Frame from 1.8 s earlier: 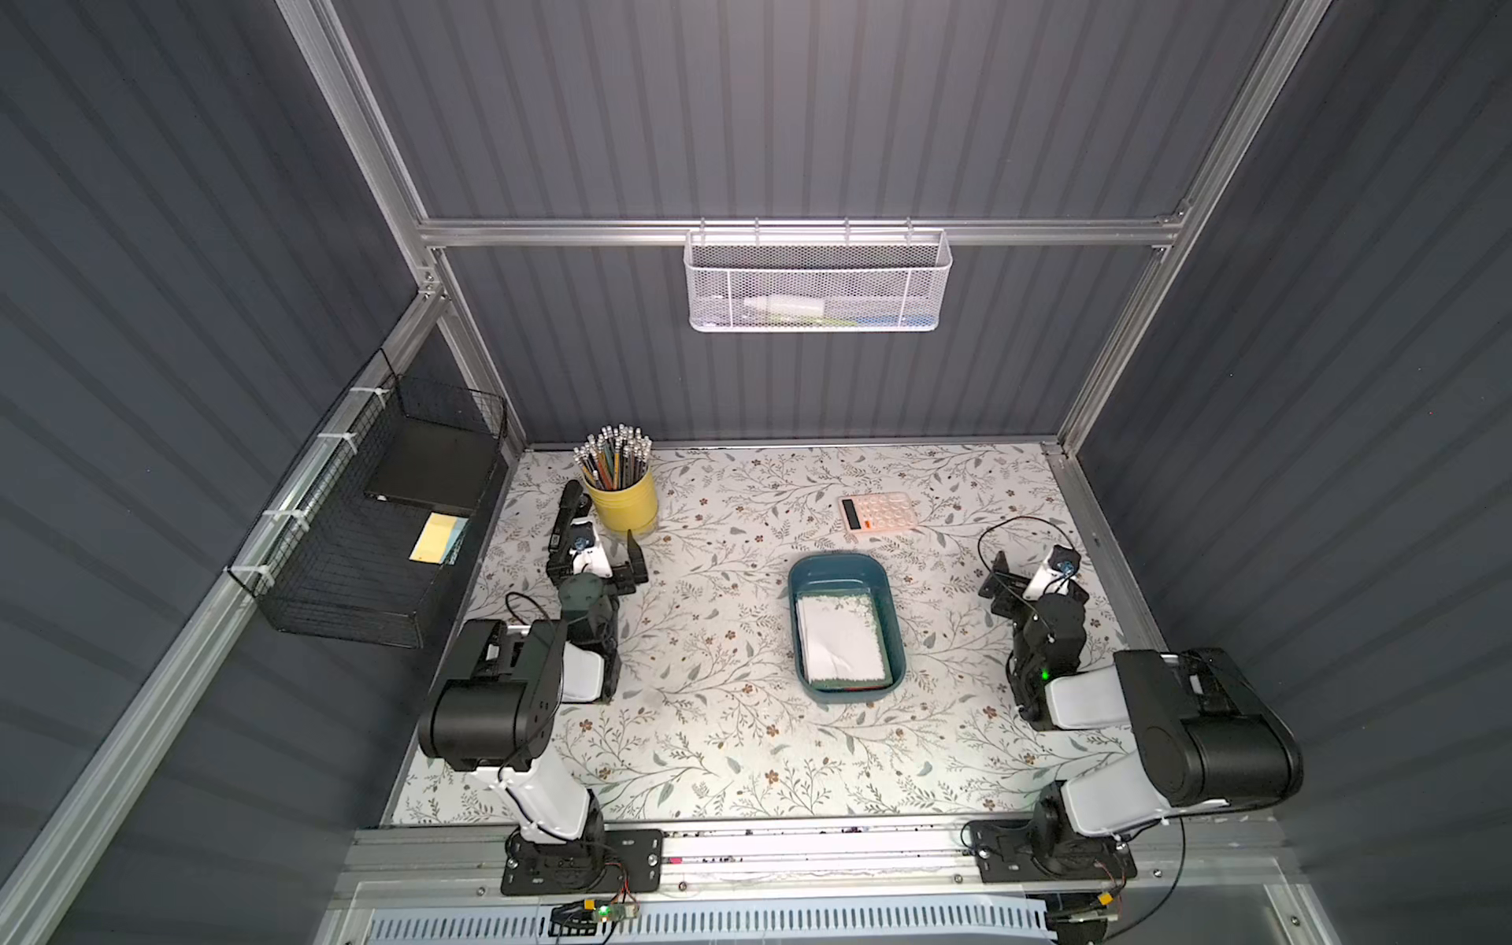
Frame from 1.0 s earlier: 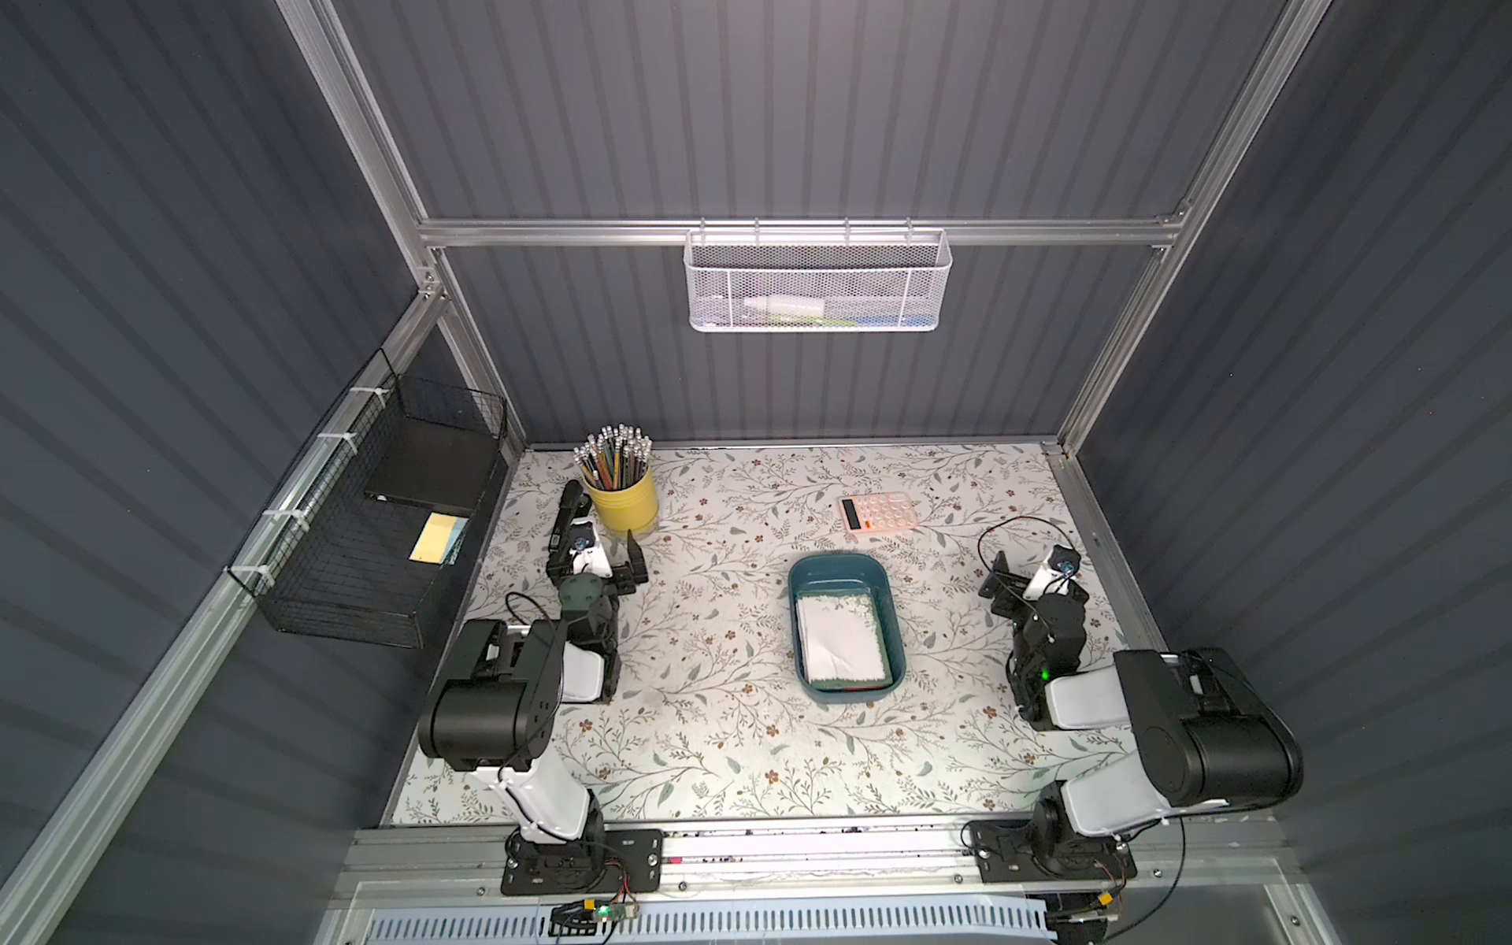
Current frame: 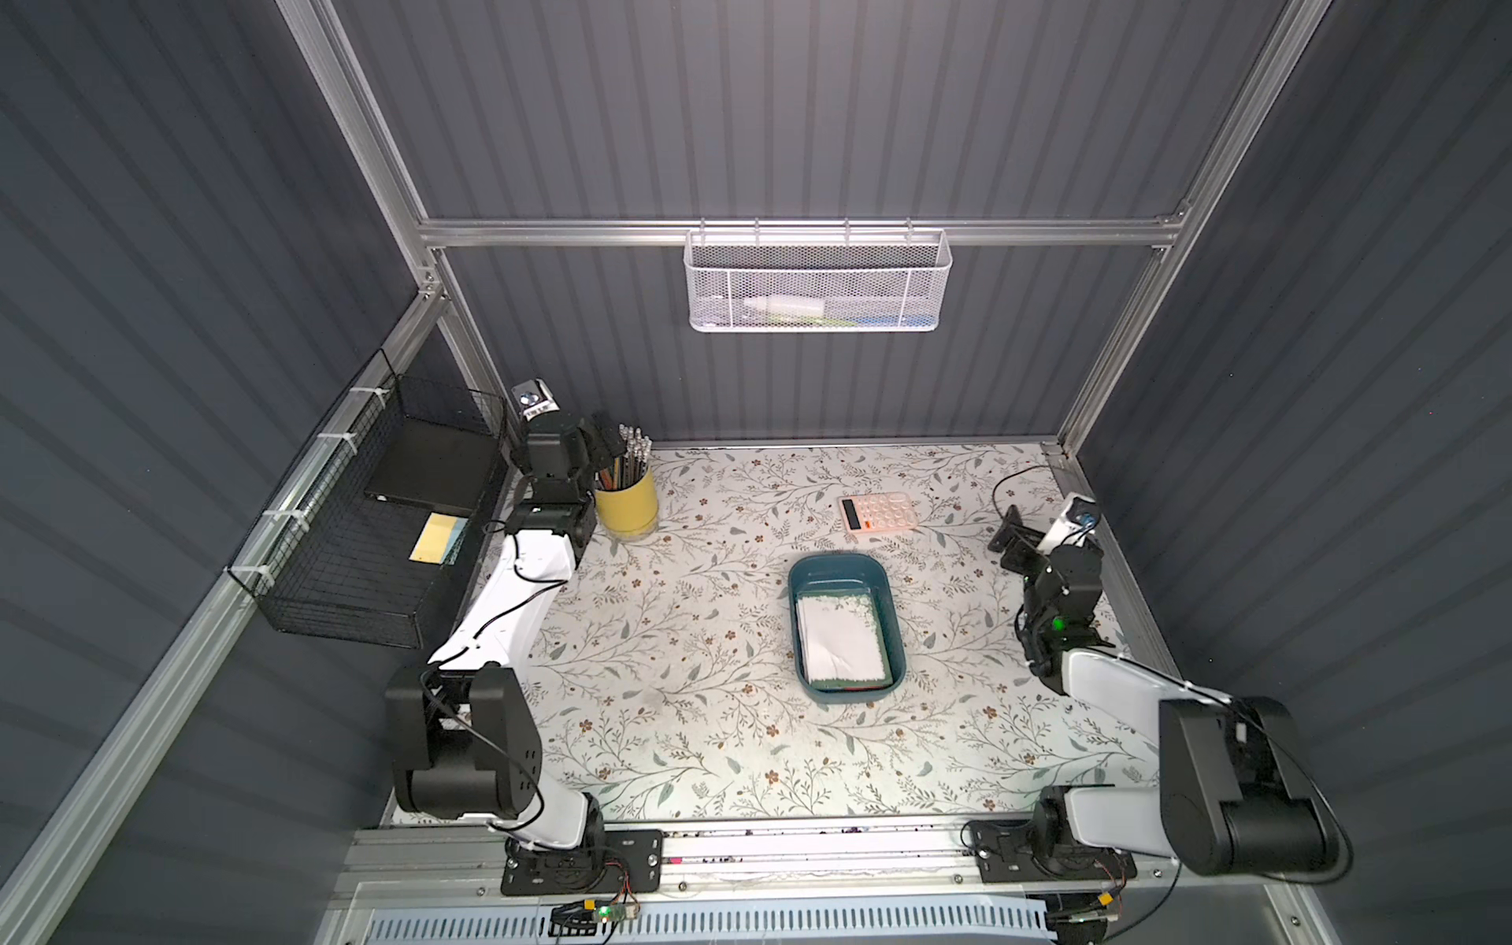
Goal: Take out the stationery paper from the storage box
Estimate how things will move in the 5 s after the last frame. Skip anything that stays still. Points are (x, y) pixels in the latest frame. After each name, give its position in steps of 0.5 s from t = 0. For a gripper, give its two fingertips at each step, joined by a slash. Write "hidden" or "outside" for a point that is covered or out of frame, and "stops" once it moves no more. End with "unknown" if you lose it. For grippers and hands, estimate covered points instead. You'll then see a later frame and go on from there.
robot's left gripper: (543, 440)/(600, 415) (577, 405)/(627, 381) (645, 432)/(695, 412) (768, 510)/(811, 499) (789, 565)/(825, 553) (816, 618)/(851, 606) (810, 620)/(850, 611) (805, 631)/(848, 625) (806, 633)/(849, 628) stops
robot's right gripper: (1010, 508)/(1068, 528) (994, 410)/(1031, 427) (922, 525)/(963, 533) (845, 556)/(891, 558) (907, 485)/(951, 499) (909, 499)/(953, 512) (908, 504)/(951, 518) stops

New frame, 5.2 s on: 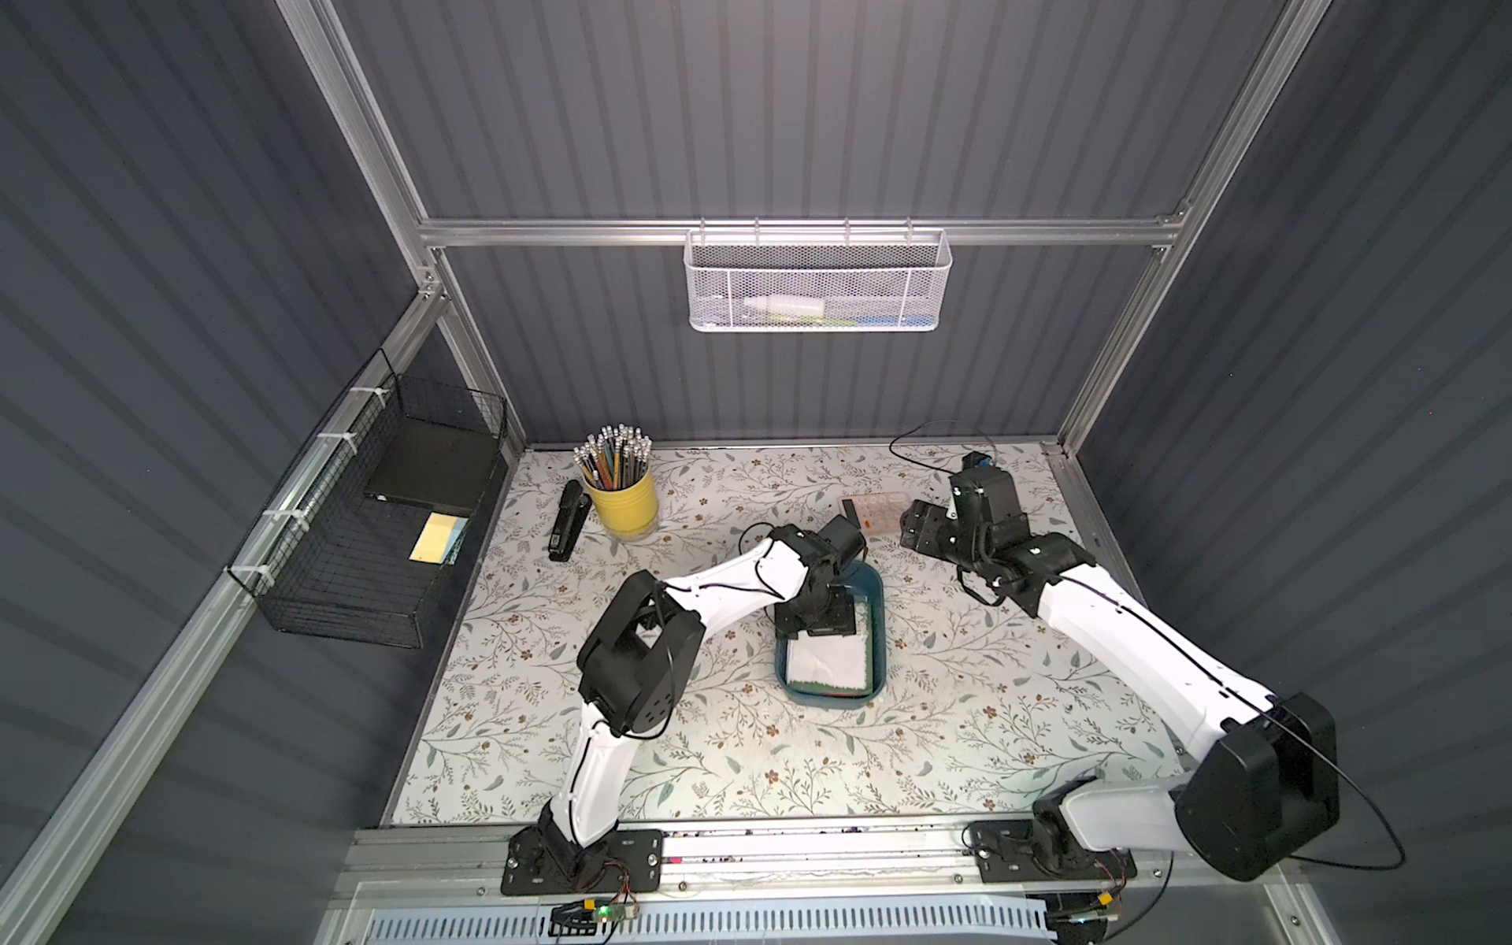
green-bordered white paper: (829, 643) (824, 643) (824, 643) (824, 643) (824, 640) (823, 637) (824, 633) (815, 609) (738, 543) (724, 562) (718, 577)
robot's left gripper: (799, 637)/(844, 634) (787, 629)/(832, 629) (786, 630)/(832, 630) (790, 634)/(835, 634) (801, 635)/(837, 634) (811, 633)/(834, 633) (822, 619)/(833, 619) (809, 588)/(820, 587) (724, 524)/(739, 521) (709, 534)/(724, 532) (686, 561)/(712, 557)
robot's right gripper: (902, 518)/(945, 531) (898, 521)/(940, 534) (897, 522)/(939, 535) (896, 522)/(938, 535) (896, 523)/(937, 536) (892, 526)/(934, 539) (886, 529)/(926, 541) (883, 526)/(923, 538) (877, 525)/(917, 536) stops

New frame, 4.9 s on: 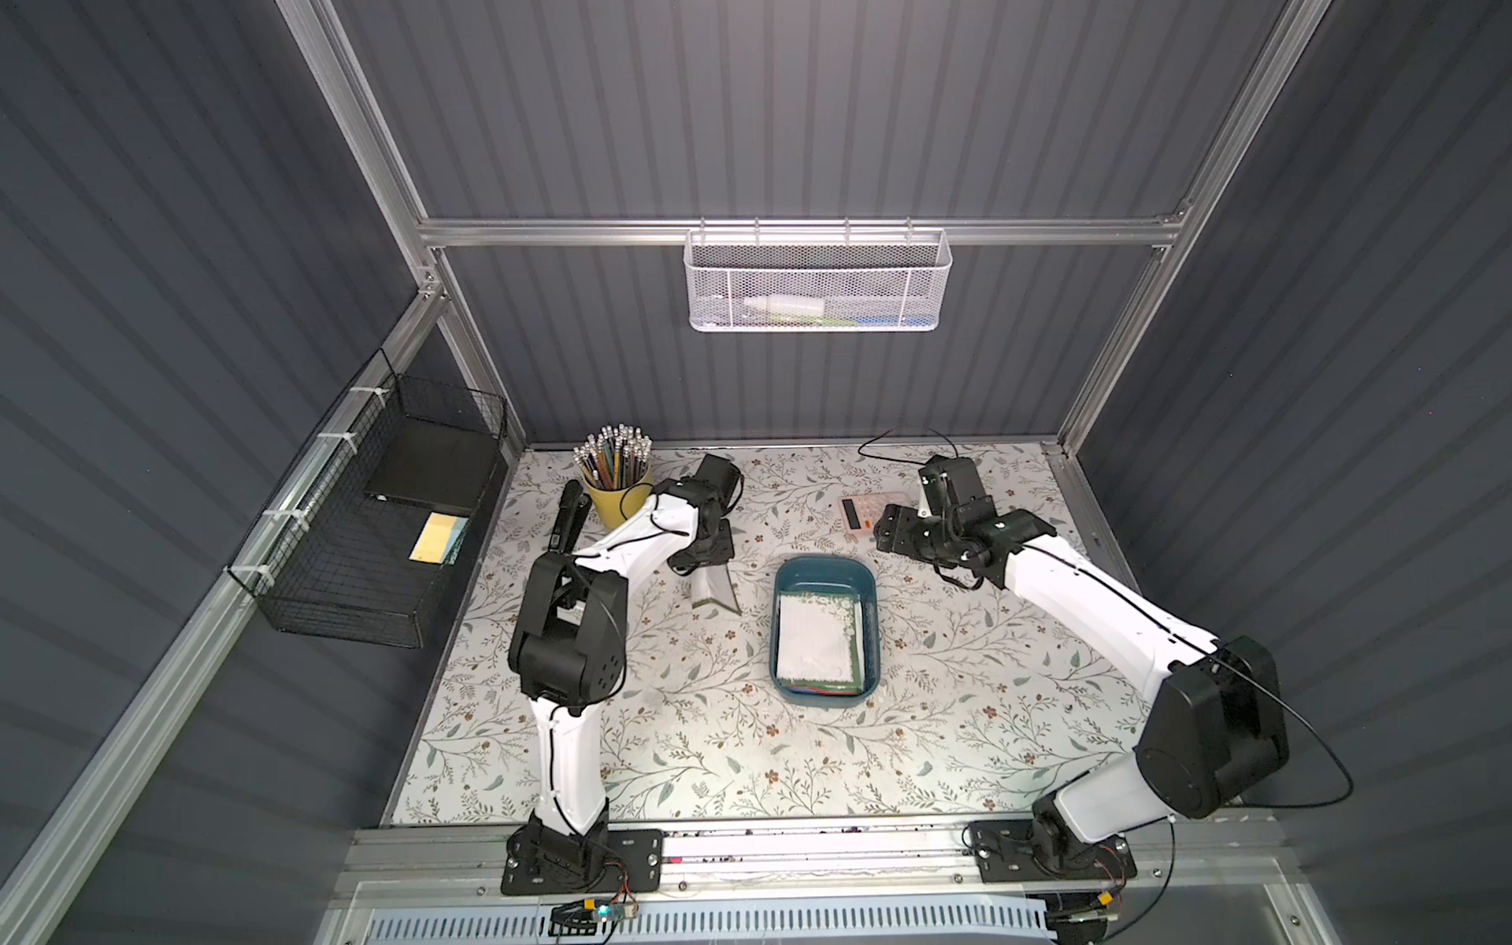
robot's left gripper: (691, 560)/(712, 557) (651, 569)/(697, 562) (665, 525)/(707, 515) (708, 441)/(745, 428) (696, 473)/(728, 456) (709, 490)/(742, 474) (703, 499)/(738, 483) (702, 514)/(737, 498) stops
robot's right gripper: (874, 530)/(915, 541) (854, 542)/(895, 550) (813, 545)/(854, 549) (802, 551)/(844, 557) (792, 608)/(837, 614) (801, 621)/(849, 624) (812, 636)/(862, 640) (812, 641)/(854, 645) (823, 637)/(852, 640) (836, 632)/(841, 632) (841, 624)/(841, 624)

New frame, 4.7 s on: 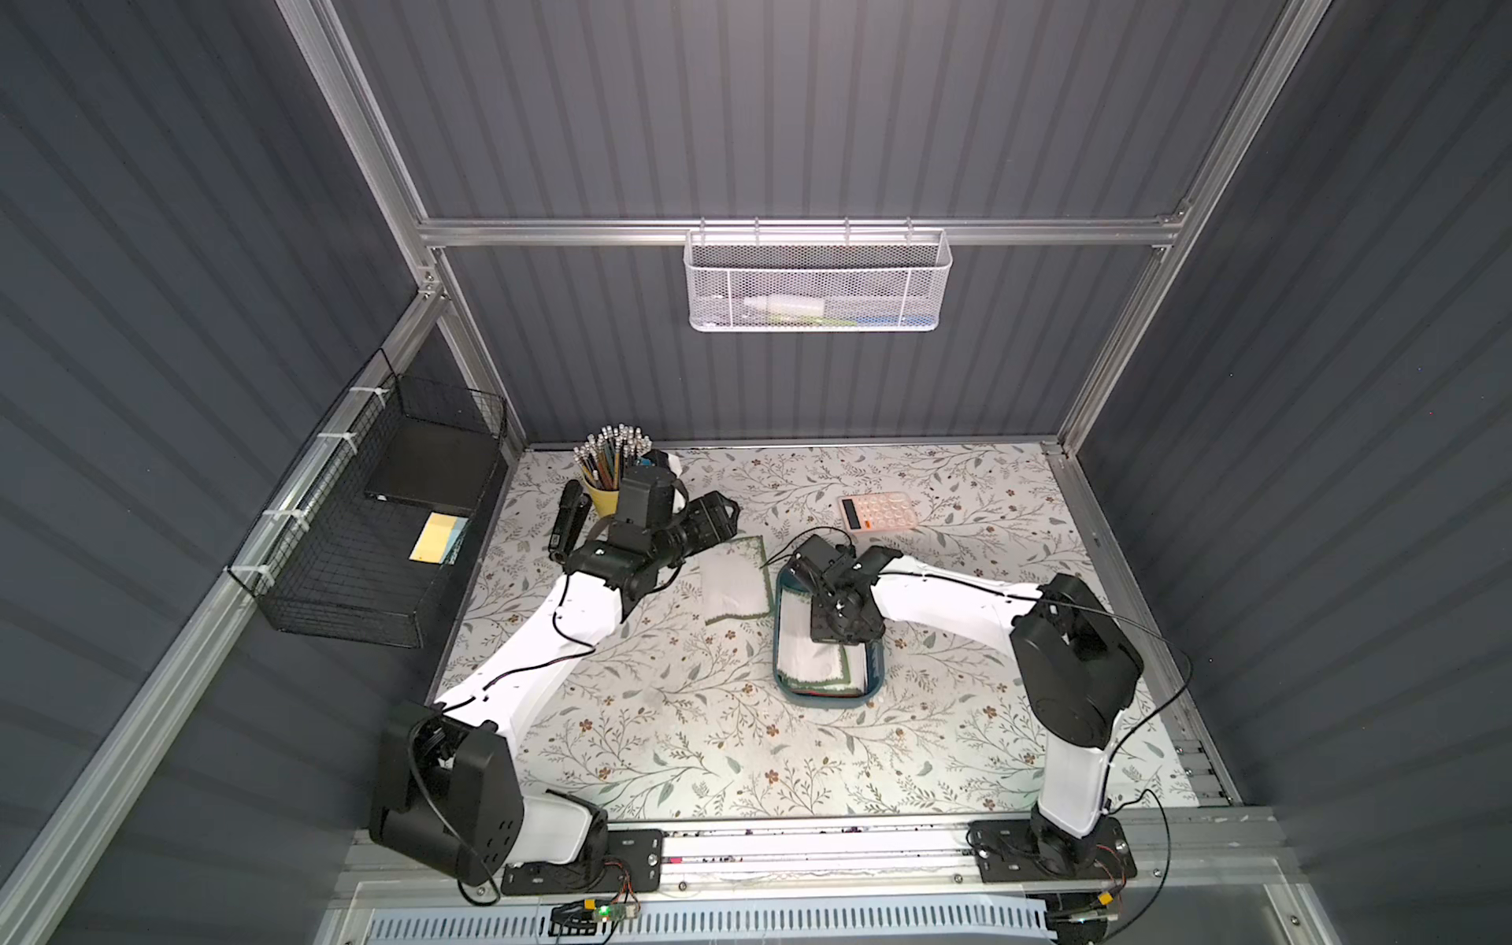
green-bordered white paper: (815, 638) (824, 607) (832, 576) (846, 541) (827, 540) (812, 541) (795, 543) (738, 532) (716, 567) (715, 591) (716, 598)
robot's left gripper: (702, 524)/(737, 508) (704, 527)/(740, 511) (734, 512)/(766, 503) (765, 523)/(783, 518) (783, 536)/(796, 531) (793, 539)/(800, 536) (785, 537)/(785, 537) (733, 525)/(733, 525) (701, 562)/(701, 562) (702, 582)/(704, 581) (675, 597)/(703, 586)
robot's right gripper: (838, 632)/(838, 632) (841, 596)/(841, 596) (858, 557)/(858, 557) (878, 532)/(879, 532) (866, 527)/(866, 527) (841, 530)/(842, 530) (831, 537)/(852, 541) (824, 544)/(853, 549) (809, 570)/(838, 573) (806, 607)/(837, 609) (822, 615)/(856, 617)

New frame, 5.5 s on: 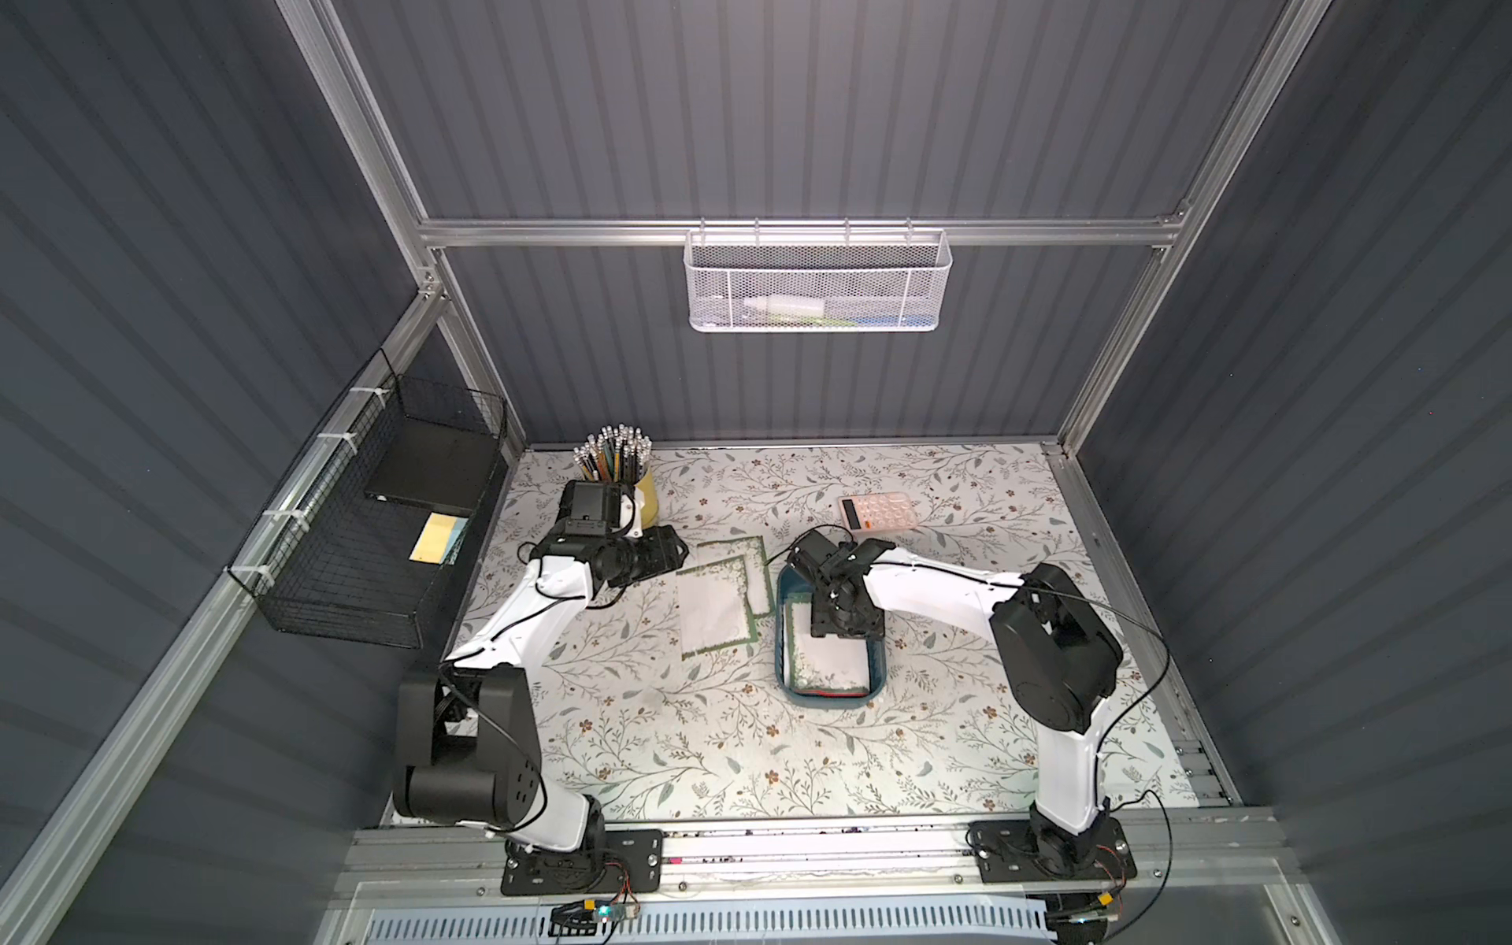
green-bordered white paper: (827, 645) (831, 647) (832, 644) (833, 634) (837, 622) (835, 599) (829, 571) (823, 542) (818, 538) (809, 545) (802, 550)
robot's left gripper: (654, 562)/(688, 551) (654, 567)/(687, 556) (655, 573)/(688, 561) (660, 570)/(691, 558) (666, 569)/(696, 557) (684, 565)/(710, 552) (710, 558)/(729, 547) (773, 566)/(785, 564) (775, 562)/(787, 562) (778, 550)/(789, 551) (787, 548)/(794, 550)
robot's right gripper: (826, 626)/(864, 629) (823, 633)/(859, 638) (834, 632)/(855, 634) (835, 606)/(855, 608) (841, 600)/(855, 601) (850, 561)/(857, 563) (854, 533)/(863, 535) (843, 524)/(851, 526) (835, 525)/(843, 527) (825, 530)/(832, 532) (822, 534)/(830, 536)

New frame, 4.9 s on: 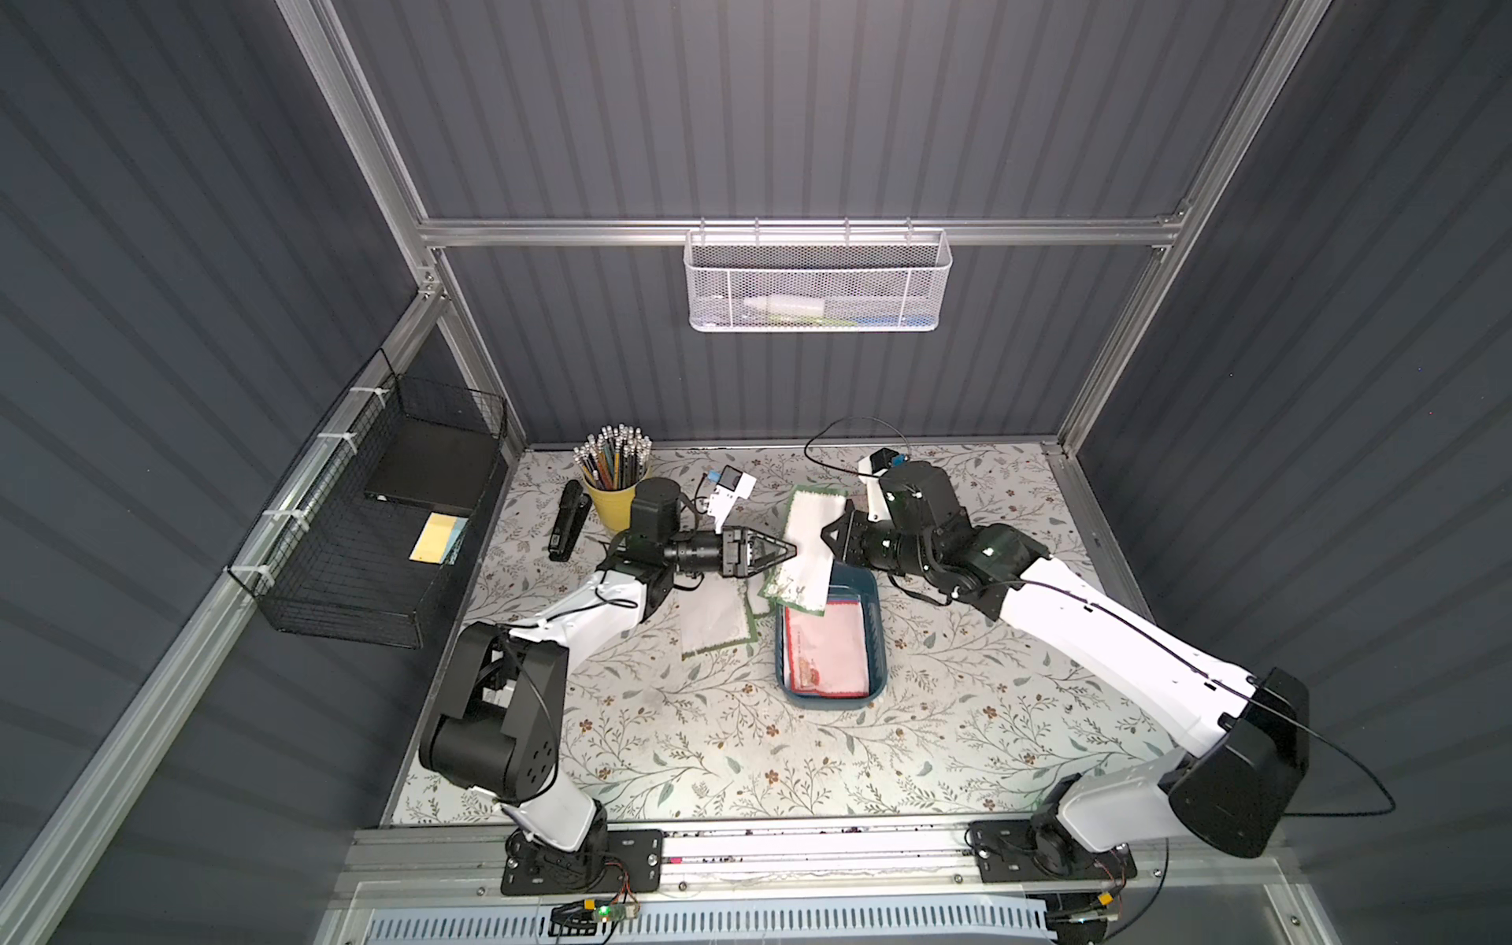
green-bordered white paper: (806, 550) (788, 547) (770, 543) (712, 544) (715, 588) (716, 619) (711, 636) stops
robot's left gripper: (787, 548)/(795, 550) (790, 550)/(792, 551) (778, 551)/(779, 551) (707, 552)/(707, 552) (707, 592)/(707, 592) (704, 619)/(706, 617) (677, 647)/(708, 629) (645, 608)/(684, 588) stops
robot's right gripper: (822, 533)/(829, 535) (823, 539)/(830, 541) (822, 539)/(843, 544) (819, 552)/(840, 557) (817, 578)/(840, 582) (822, 610)/(847, 612) (821, 623)/(850, 626) (825, 630)/(860, 632) (824, 635)/(857, 637) (837, 635)/(845, 636) (836, 629)/(840, 629)

